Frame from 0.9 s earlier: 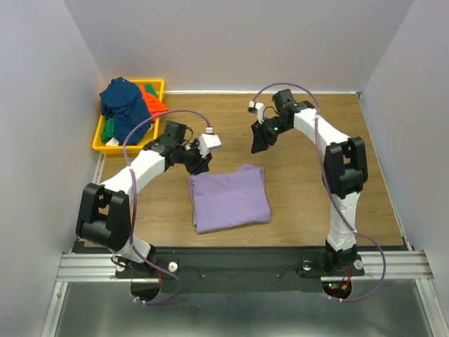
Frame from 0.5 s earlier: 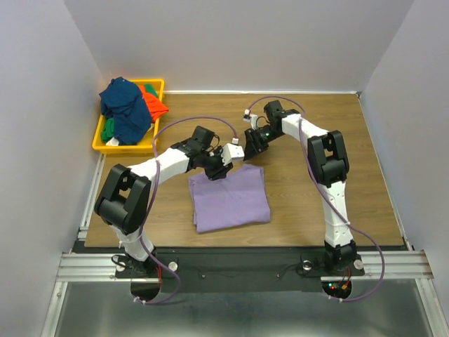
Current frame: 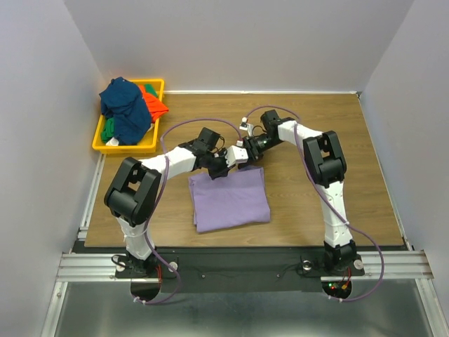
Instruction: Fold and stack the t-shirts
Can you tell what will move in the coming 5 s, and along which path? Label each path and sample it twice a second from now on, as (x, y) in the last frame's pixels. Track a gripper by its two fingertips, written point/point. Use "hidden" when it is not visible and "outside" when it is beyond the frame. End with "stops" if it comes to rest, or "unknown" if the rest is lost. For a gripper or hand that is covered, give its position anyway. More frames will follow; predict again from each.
robot's left gripper: (228, 175)/(228, 175) (226, 171)/(228, 177) (227, 177)/(227, 177) (225, 167)/(225, 167) (221, 166)/(222, 169) (198, 155)/(201, 161) (197, 168)/(200, 173) (196, 170)/(199, 175) (193, 173)/(195, 176) (189, 174)/(189, 174) (189, 172)/(189, 172)
robot's right gripper: (239, 169)/(241, 169) (240, 172)/(240, 172) (240, 174)/(240, 173) (240, 175)/(240, 175) (243, 168)/(246, 166) (255, 157)/(260, 154) (252, 164)/(257, 161) (252, 170)/(254, 169) (253, 170)/(253, 170) (256, 164)/(256, 164) (257, 167)/(257, 167)

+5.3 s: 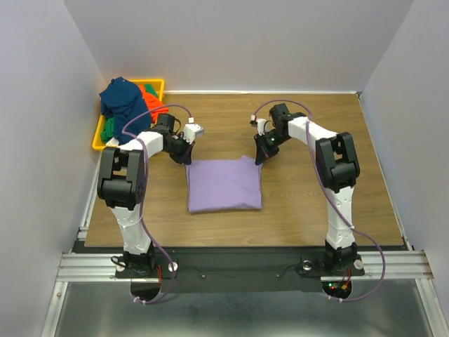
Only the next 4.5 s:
folded purple t-shirt: (224, 185) (228, 178) (228, 178) (235, 173) (269, 157) (313, 135) (335, 120) (338, 114) stops
robot's left gripper: (190, 162)/(190, 162) (175, 132)/(191, 143) (165, 133)/(185, 141) (163, 145)/(183, 152) (161, 146)/(181, 152) (160, 143)/(181, 150) (161, 146)/(181, 153) (161, 145)/(181, 152) (160, 132)/(180, 140) (159, 128)/(180, 136)
robot's right gripper: (259, 163)/(259, 163) (259, 140)/(274, 135) (225, 189)/(239, 178) (229, 183)/(244, 174) (274, 160)/(291, 155) (319, 141)/(336, 140) (334, 127)/(351, 124) (336, 121)/(353, 116) (335, 122)/(355, 117) (324, 121)/(347, 117)

